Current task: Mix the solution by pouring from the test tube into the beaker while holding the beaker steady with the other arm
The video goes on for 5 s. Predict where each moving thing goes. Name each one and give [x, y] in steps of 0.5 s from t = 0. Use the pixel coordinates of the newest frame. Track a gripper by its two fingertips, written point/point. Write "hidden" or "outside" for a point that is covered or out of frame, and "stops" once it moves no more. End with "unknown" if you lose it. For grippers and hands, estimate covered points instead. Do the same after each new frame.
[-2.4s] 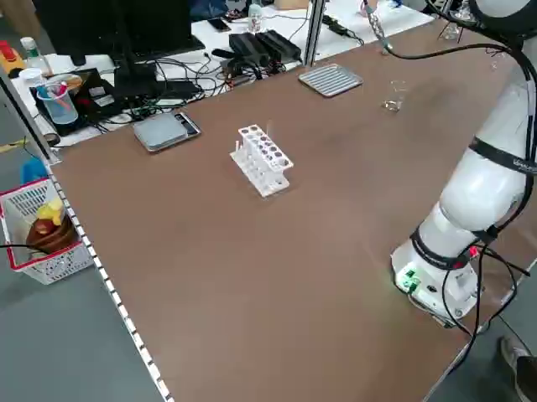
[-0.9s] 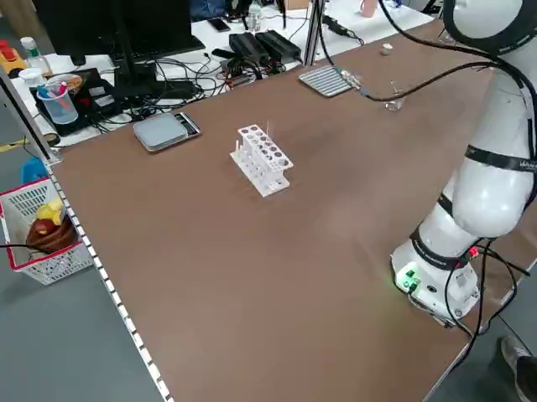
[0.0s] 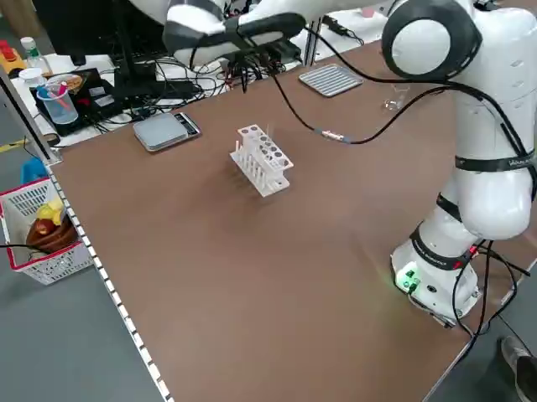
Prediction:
left gripper: [267, 57]/[285, 70] [264, 79]/[281, 93] [261, 101]/[278, 115] [261, 111]/[277, 125] [261, 118]/[276, 131] [263, 123]/[275, 134] [267, 126]/[273, 131] [267, 126]/[272, 130] [268, 126]/[272, 129] [268, 121]/[272, 125] [270, 116]/[274, 119]
right gripper: outside outside [409, 52]/[424, 64] [408, 60]/[423, 72] [407, 71]/[422, 82] [406, 78]/[421, 89] [404, 80]/[420, 91] [404, 81]/[419, 93] [403, 82]/[418, 94] [402, 83]/[417, 94] [399, 85]/[414, 97]

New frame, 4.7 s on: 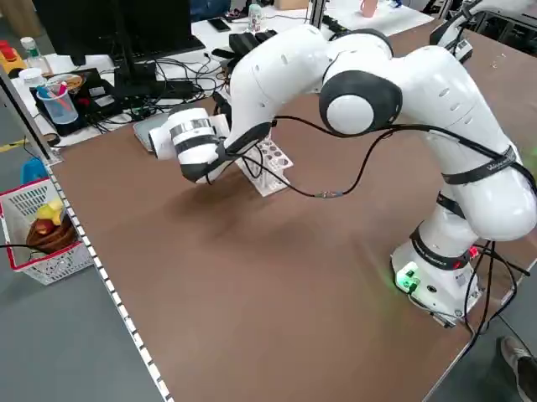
clear glass test tube: [268, 135] [270, 128] [271, 122] [275, 112] [281, 99] [291, 88] [307, 79] [324, 72] [346, 73] [360, 76] [373, 79]
left gripper: [268, 120]/[273, 123] [270, 113]/[274, 116] [272, 106]/[276, 110] [277, 96]/[281, 100] [284, 84]/[288, 87] [294, 73]/[300, 76] [311, 64]/[316, 67] [329, 58]/[334, 61] [351, 61]/[356, 65] [366, 64]/[371, 68] [380, 67]/[384, 71]
right gripper: [401, 83]/[416, 95] [398, 86]/[413, 98] [394, 89]/[409, 102] [392, 93]/[407, 105] [390, 96]/[405, 108] [389, 98]/[403, 110] stops

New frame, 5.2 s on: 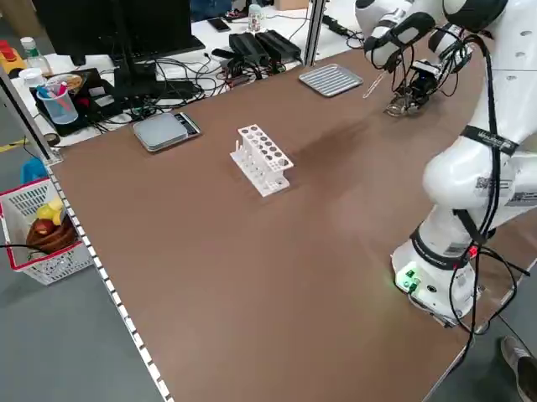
left gripper: [385, 69]/[389, 73] [387, 71]/[391, 75] [388, 73]/[392, 77] [389, 74]/[393, 79] [390, 74]/[394, 79] [390, 77]/[394, 81] [390, 80]/[394, 84] stops

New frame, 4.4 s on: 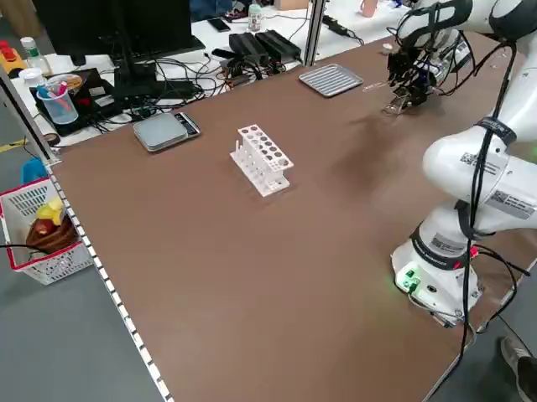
clear glass test tube: [384, 85] [385, 86] [385, 87] [385, 85] [384, 84] [384, 82] [384, 81] [384, 81] [384, 81] [378, 78] [358, 75]
left gripper: [392, 81]/[394, 85] [392, 83]/[394, 88] [392, 85]/[394, 90] [391, 83]/[392, 88] [389, 82]/[391, 87] [389, 82]/[391, 87] [389, 81]/[390, 86] [389, 80]/[390, 85] [389, 80]/[390, 85] [384, 77]/[386, 82] [364, 71]/[367, 76]

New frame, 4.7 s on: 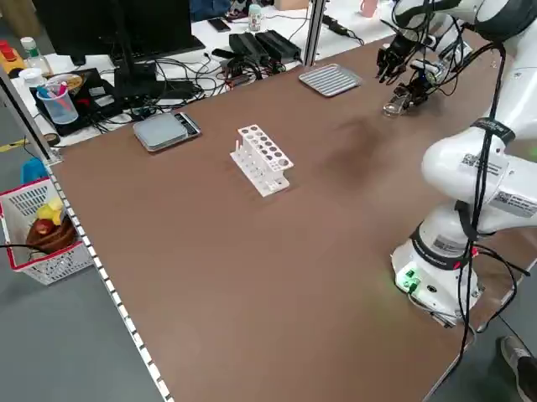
clear glass test tube: [374, 77] [347, 73] [320, 69] [298, 66] hidden hidden hidden hidden hidden hidden hidden
left gripper: [380, 75]/[383, 80] [353, 68]/[356, 73] [326, 62]/[329, 66] [302, 59]/[306, 63] [292, 71]/[297, 74] [283, 83]/[287, 86] [274, 94]/[279, 97] [271, 101]/[275, 105] [268, 108]/[272, 111] [268, 110]/[272, 113] [268, 113]/[272, 116]
right gripper: [389, 100]/[403, 111] [390, 95]/[405, 106] [391, 90]/[406, 102] [392, 83]/[409, 95] [398, 68]/[415, 80] [404, 52]/[421, 64] [409, 38]/[425, 49] [411, 26]/[421, 34] [413, 16]/[419, 22] outside outside

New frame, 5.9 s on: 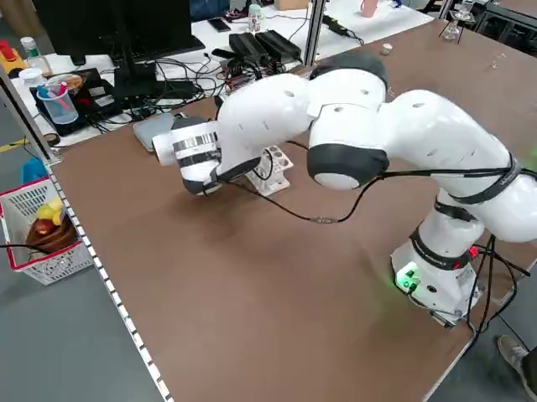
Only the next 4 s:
left gripper: [268, 120]/[272, 123] [267, 123]/[271, 127] [267, 127]/[271, 130] [266, 126]/[273, 132] [264, 125]/[275, 134] [262, 123]/[275, 135] [256, 120]/[272, 134] [252, 101]/[268, 115] [248, 71]/[265, 86]

